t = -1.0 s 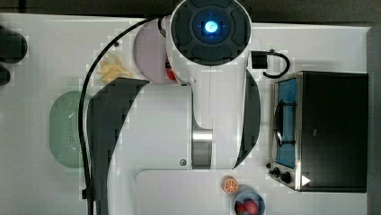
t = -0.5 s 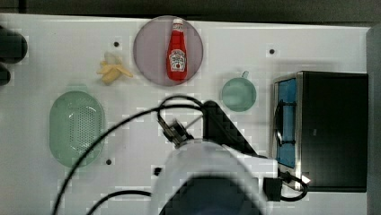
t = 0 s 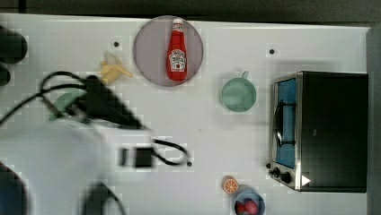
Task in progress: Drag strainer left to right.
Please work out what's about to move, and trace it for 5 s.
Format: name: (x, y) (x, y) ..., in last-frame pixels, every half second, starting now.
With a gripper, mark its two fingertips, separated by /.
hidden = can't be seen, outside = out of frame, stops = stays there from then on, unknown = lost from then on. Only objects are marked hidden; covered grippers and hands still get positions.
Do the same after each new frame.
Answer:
green oval strainer: (77, 129) (77, 129) (77, 129) (77, 129) (78, 129) (82, 129) (87, 128) (109, 126) (135, 124) (155, 122) (165, 122)
gripper: (132, 143)/(100, 109) (69, 152)/(49, 123) (69, 146)/(62, 117) (78, 146)/(76, 120) (101, 144)/(102, 120) (97, 140)/(97, 117) (108, 142)/(110, 119) (127, 138)/(129, 115) (154, 134)/(156, 111) (177, 136)/(178, 112) (198, 136)/(199, 112)

